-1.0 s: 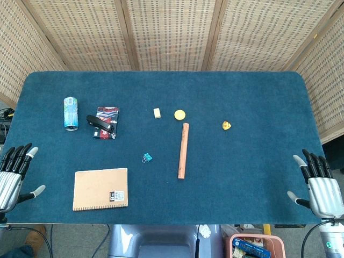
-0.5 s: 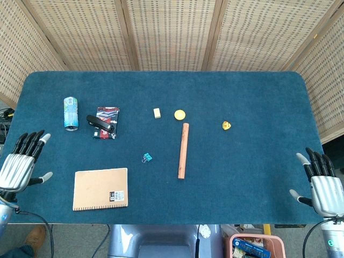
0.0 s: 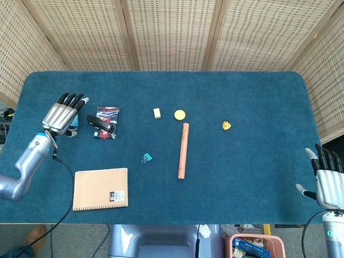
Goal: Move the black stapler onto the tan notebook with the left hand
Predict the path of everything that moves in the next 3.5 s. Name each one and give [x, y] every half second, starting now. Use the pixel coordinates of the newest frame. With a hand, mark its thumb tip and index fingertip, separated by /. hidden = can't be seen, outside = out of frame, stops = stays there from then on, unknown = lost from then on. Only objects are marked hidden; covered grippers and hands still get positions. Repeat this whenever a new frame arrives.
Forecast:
black stapler: [100, 124] [100, 124] [100, 123] [98, 123] [95, 143] [93, 178] [101, 188] [101, 188]
left robot hand: [75, 133]/[87, 99] [92, 131]/[105, 108] [97, 130]/[108, 114] [95, 131]/[106, 117] [92, 150]/[105, 136] [91, 184]/[105, 173] [98, 196]/[119, 180] [98, 199]/[126, 173]

